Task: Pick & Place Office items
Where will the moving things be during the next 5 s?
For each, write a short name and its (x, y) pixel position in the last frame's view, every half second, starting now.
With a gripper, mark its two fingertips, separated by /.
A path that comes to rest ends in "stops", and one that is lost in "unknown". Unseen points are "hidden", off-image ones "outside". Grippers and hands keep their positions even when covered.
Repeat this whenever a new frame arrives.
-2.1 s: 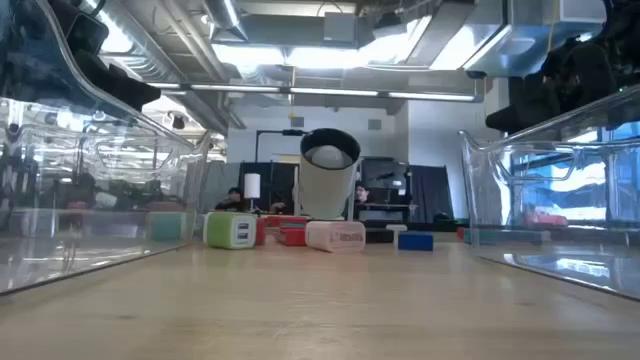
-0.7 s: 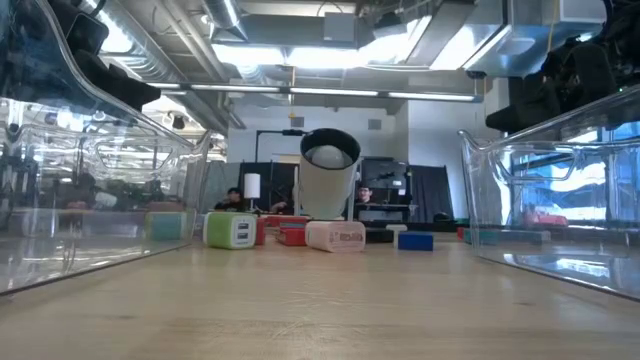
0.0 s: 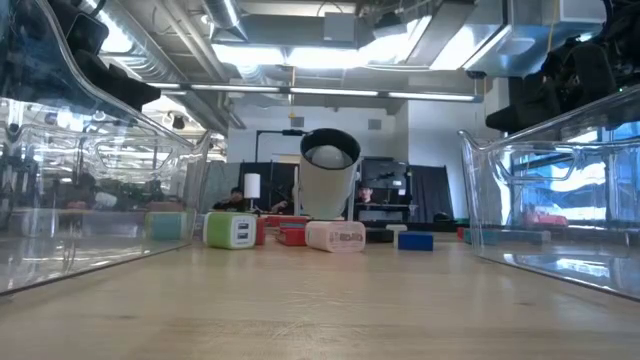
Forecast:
robot's left gripper: (158, 96)/(158, 96) (158, 96)/(158, 96) (158, 96)/(158, 96) (158, 96)/(158, 96) (158, 96)/(158, 96) (165, 99)/(165, 99) (166, 11)/(166, 11) outside outside outside outside
robot's right gripper: (486, 122)/(485, 125) (486, 122)/(485, 125) (486, 122)/(485, 125) (486, 122)/(485, 125) (483, 102)/(483, 107) (482, 103)/(482, 109) (483, 92)/(483, 98) (492, 64)/(492, 83) (488, 67)/(504, 83) (493, 145)/(515, 155) (518, 207)/(539, 208)

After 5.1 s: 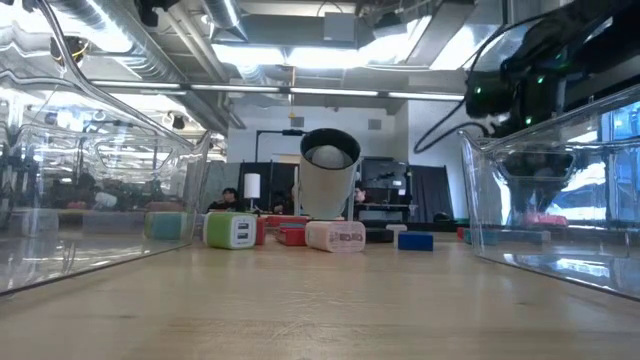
long white box: (526, 236) (526, 236) (528, 236) (498, 164) (493, 82) hidden hidden hidden hidden (597, 178) (588, 226)
robot's left gripper: outside outside outside (188, 9)/outside (194, 17)/(206, 1) (210, 17)/outside (240, 3)/outside (252, 24)/outside (258, 29)/(261, 1) stops
robot's right gripper: (519, 214)/(539, 214) (515, 242)/(532, 239) (521, 244)/(530, 243) (510, 193)/(519, 191) (471, 84)/(481, 93) outside outside outside (550, 101)/(569, 130) (562, 184)/(590, 204) (579, 165)/(616, 198)

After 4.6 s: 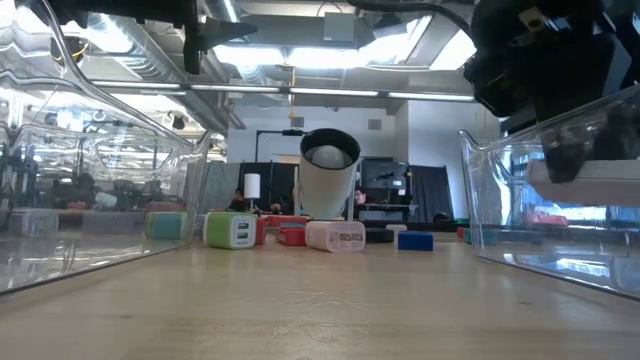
long white box: (598, 183) (585, 237) (580, 258) stops
white stapler: (397, 232) (397, 232) (397, 232) (397, 232) (397, 232) (397, 232) (397, 232) (411, 232) (415, 155) hidden hidden
robot's left gripper: (259, 26)/outside (259, 26)/outside (257, 29)/(260, 1) (250, 35)/(256, 10) (236, 35)/(245, 13) (216, 24)/(226, 7) (211, 19)/(222, 2) (210, 18)/(221, 1) (210, 20)/(220, 1) (207, 22)/(218, 4) (214, 21)/(224, 1)
robot's right gripper: (561, 183)/(591, 204) (570, 127)/(607, 169) (414, 22)/(431, 53) (398, 125)/(425, 137) (382, 199)/(412, 204) (378, 219)/(409, 224) (381, 232)/(412, 235) (399, 234)/(416, 235) (402, 155)/(418, 159) (387, 24)/(395, 38) outside

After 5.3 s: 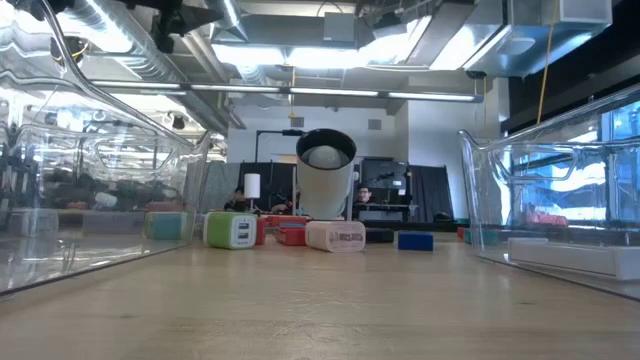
white stapler: hidden hidden (586, 62) (592, 158) (612, 232) (622, 232) stops
robot's left gripper: (226, 12)/outside (238, 27)/(243, 1) (240, 30)/(244, 3) (240, 32)/(244, 6) (242, 34)/(244, 7) (225, 119)/(232, 98) (192, 176)/(204, 171) (185, 208)/(202, 207) (186, 207)/(208, 204) (180, 208)/(213, 203) (170, 232)/(205, 231)
robot's right gripper: outside outside (601, 45)/(609, 86) (615, 140)/(625, 169) (613, 102)/(623, 148) (478, 2)/(489, 52) (440, 23)/(446, 57) (429, 46)/(433, 73) (426, 59)/(430, 82) (429, 70)/(432, 88) (429, 78)/(431, 93)

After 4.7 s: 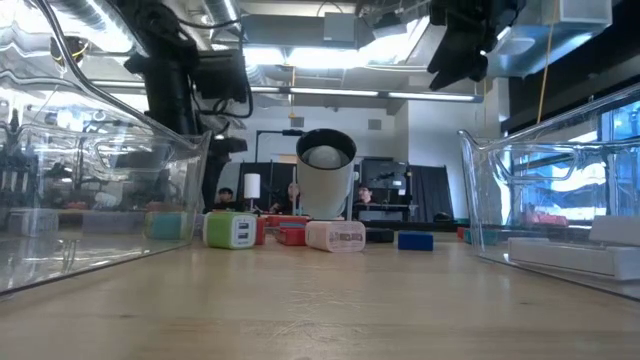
lavender multi-port USB charger: (198, 225) (193, 225) (245, 120) (298, 0) hidden hidden (170, 27) (117, 43) (109, 85) (102, 128) (111, 192)
robot's left gripper: (173, 216)/(208, 212) (171, 232)/(203, 231) (220, 183)/(242, 179) (316, 5)/outside outside outside (175, 51)/(183, 9) (119, 69)/(117, 26) (86, 138)/(82, 97) (95, 146)/(88, 97) (98, 141)/(90, 89)
robot's right gripper: (429, 73)/(431, 90) (429, 80)/(430, 93) (430, 81)/(430, 94) (417, 71)/(420, 86) (403, 67)/(415, 82) (396, 71)/(410, 87) (385, 97)/(400, 112) stops

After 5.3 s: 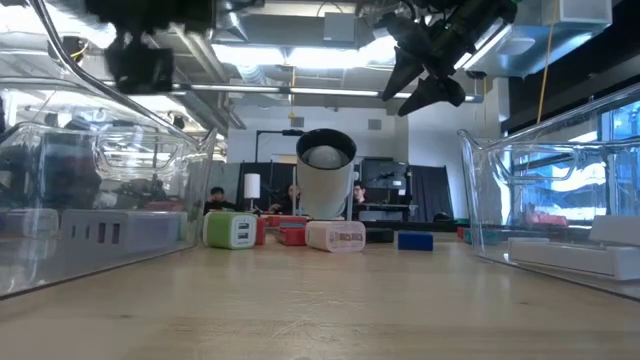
dark gray charger: hidden hidden hidden hidden hidden hidden (192, 160) (270, 38) hidden hidden hidden
robot's left gripper: (149, 79)/(138, 18) (164, 120)/(158, 113) (131, 177)/(120, 176) (129, 198)/(122, 196) (111, 223)/(99, 227) (127, 226)/(122, 227) (188, 182)/(189, 180) outside outside outside (178, 10)/outside
robot's right gripper: (383, 100)/(398, 115) (384, 101)/(399, 115) (387, 104)/(398, 115) (387, 104)/(398, 115) (387, 104)/(398, 115) (387, 104)/(399, 115) (387, 104)/(399, 115) (387, 104)/(398, 115) (386, 103)/(399, 115) (383, 100)/(400, 116) (379, 78)/(396, 100)

